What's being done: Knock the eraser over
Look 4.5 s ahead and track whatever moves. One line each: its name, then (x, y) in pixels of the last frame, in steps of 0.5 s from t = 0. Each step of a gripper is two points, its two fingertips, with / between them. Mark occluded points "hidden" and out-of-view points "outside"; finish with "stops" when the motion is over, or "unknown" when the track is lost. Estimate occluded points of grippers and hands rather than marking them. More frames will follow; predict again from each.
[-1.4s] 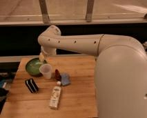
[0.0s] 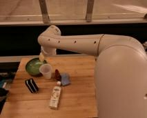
robot's right gripper: (41, 61)/(53, 55) (44, 60)/(49, 57) (46, 60)/(47, 60) (43, 69)/(44, 68) (40, 74)/(41, 73) (38, 76)/(39, 76) (38, 78)/(38, 78) (38, 84)/(39, 83) (36, 90)/(36, 89) (32, 86)/(33, 86)

